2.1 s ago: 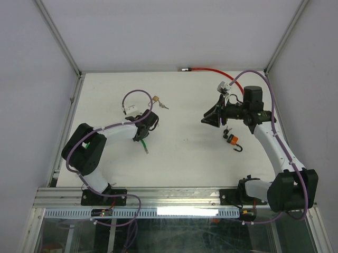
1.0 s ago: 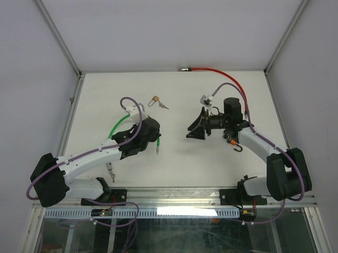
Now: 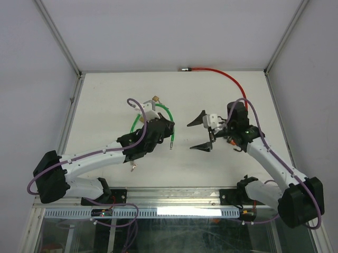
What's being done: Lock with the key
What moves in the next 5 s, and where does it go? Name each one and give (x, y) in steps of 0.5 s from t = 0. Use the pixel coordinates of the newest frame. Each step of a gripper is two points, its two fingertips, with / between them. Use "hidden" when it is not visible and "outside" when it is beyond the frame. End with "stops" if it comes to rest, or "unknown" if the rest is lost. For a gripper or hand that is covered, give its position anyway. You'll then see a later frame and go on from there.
green cable lock: (150, 126) (154, 127) (161, 127) (163, 128) (166, 129) (170, 131) (173, 131) (172, 132) (171, 132) stops
bunch of silver keys: (134, 168) (134, 168) (140, 164) (141, 164) (142, 163) (141, 163) (141, 162) (140, 161) stops
robot's left gripper: (172, 123)/(173, 123) (178, 127)/(179, 127) (187, 128)/(187, 128) (191, 132)/(192, 132) (191, 132)/(193, 132) (176, 127)/(188, 125) (149, 134)/(164, 136) (139, 138)/(152, 137) (137, 141)/(150, 141) (137, 138)/(147, 137) (145, 139)/(147, 139)
robot's right gripper: (189, 147)/(187, 126) (187, 146)/(184, 137) (187, 151)/(182, 143) (186, 150)/(182, 143) (184, 142)/(183, 141) (188, 143)/(187, 142) (192, 142)/(192, 140) stops

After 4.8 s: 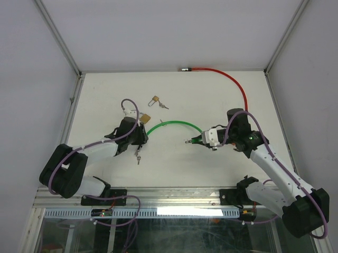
green cable lock: (170, 132) (169, 133) (169, 134) (169, 132) (168, 129) (174, 127) (179, 124) (177, 119) (174, 114) (176, 108) (178, 107)
bunch of silver keys: (138, 160) (139, 161) (140, 161) (140, 161) (139, 158) (139, 152) (138, 140) hidden hidden (135, 125) (136, 125)
robot's left gripper: (142, 138)/(147, 138) (147, 137)/(148, 137) (150, 128)/(151, 128) (144, 132)/(151, 132) (144, 136)/(151, 137) (137, 128)/(152, 129) (145, 138)/(153, 137) (148, 140)/(150, 136) (157, 149)/(159, 139) (150, 138)/(151, 129) (152, 137)/(153, 127)
robot's right gripper: (192, 141)/(192, 140) (192, 142)/(192, 141) (192, 143)/(192, 141) (194, 138)/(194, 137) (188, 123)/(188, 122) (189, 117)/(189, 116) (189, 104)/(189, 103) (181, 87)/(181, 86) (180, 74)/(180, 74) (188, 68)/(188, 68) (193, 65)/(193, 64)

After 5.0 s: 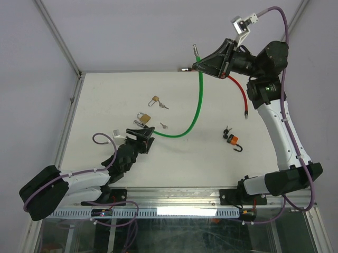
green cable lock: (178, 106) (178, 113) (179, 123) (180, 133) (177, 137) (176, 138) (176, 139) (176, 141) (176, 142) stops
bunch of silver keys: (136, 125) (126, 129) (127, 116) (157, 104) (175, 110) (181, 112) (183, 113) (187, 117) (191, 122) (193, 125) (194, 126)
robot's left gripper: (153, 137)/(153, 128) (160, 132)/(160, 129) (153, 120)/(154, 119) (166, 113)/(168, 114) (169, 118)/(171, 120) (170, 119)/(171, 121) (172, 122)/(173, 124) (171, 122)/(172, 124) (171, 124)/(172, 126) (173, 126)/(174, 128) (175, 125)/(175, 127)
robot's right gripper: (193, 65)/(193, 64) (198, 67)/(198, 67) (201, 90)/(201, 90) (188, 119)/(188, 118) (184, 131)/(185, 130) (183, 129)/(183, 128) (182, 129)/(182, 128) (183, 131)/(183, 130) (185, 133)/(185, 132) (186, 135)/(186, 134) (188, 137)/(188, 136)

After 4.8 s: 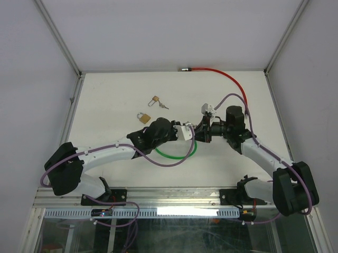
green cable lock: (176, 143) (174, 147) (172, 149) (172, 150) (170, 145) (167, 141) (165, 141) (166, 143) (168, 146) (168, 151) (167, 154)
robot's left gripper: (174, 125)/(175, 127) (174, 126)/(175, 128) (173, 128)/(173, 130) (172, 128)/(173, 130) (172, 129)/(172, 131) (166, 126)/(167, 128) (168, 130)/(168, 132) (171, 132)/(172, 134) (171, 132)/(172, 134) (170, 135)/(171, 137) (169, 136)/(170, 138)
robot's right gripper: (187, 136)/(187, 135) (193, 144)/(193, 132) (195, 145)/(195, 131) (187, 148)/(188, 138) (185, 142)/(185, 142) (179, 133)/(179, 133) (180, 135)/(180, 134) (184, 140)/(183, 136) (187, 143)/(185, 132) (196, 139)/(195, 123) (202, 129)/(203, 114)

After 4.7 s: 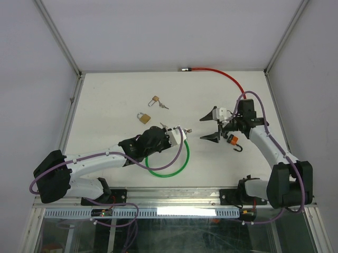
green cable lock: (167, 153) (167, 154) (167, 154) (167, 155) (167, 155) (166, 157) stops
bunch of silver keys: (189, 131) (189, 131) (189, 131) (189, 131) (189, 132) (189, 136) (190, 140) stops
robot's right gripper: (200, 137)/(200, 121) (201, 122)/(202, 113) (191, 125)/(193, 123) (189, 129)/(191, 128) (189, 131)/(189, 130) (190, 135)/(190, 135) (189, 141)/(188, 138) (193, 139)/(192, 128) (190, 138)/(190, 132) (188, 136)/(188, 136) (191, 138)/(191, 138)

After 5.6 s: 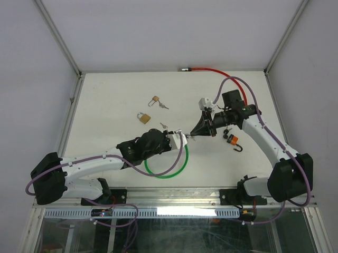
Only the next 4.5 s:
green cable lock: (166, 155) (164, 154) (163, 153) (161, 151) (151, 137) (126, 122) (119, 124) (121, 129) (122, 128) (123, 130)
bunch of silver keys: (191, 137) (191, 137) (195, 135) (200, 131) (198, 127) (185, 132) (160, 140) (151, 143) (152, 146) (152, 146)
robot's left gripper: (170, 136)/(171, 138) (167, 133)/(167, 135) (162, 134)/(163, 136) (156, 132)/(157, 134) (141, 126)/(142, 126) (118, 121)/(118, 121) (110, 131)/(110, 129) (108, 137)/(110, 128) (105, 131)/(108, 120) (106, 142)/(109, 127)
robot's right gripper: (191, 134)/(191, 134) (190, 133)/(190, 133) (197, 132)/(197, 132) (199, 128)/(199, 128) (200, 124)/(200, 124) (185, 132)/(185, 131) (154, 136)/(154, 136) (147, 140)/(149, 138) (169, 124)/(170, 119) (206, 120)/(210, 109)

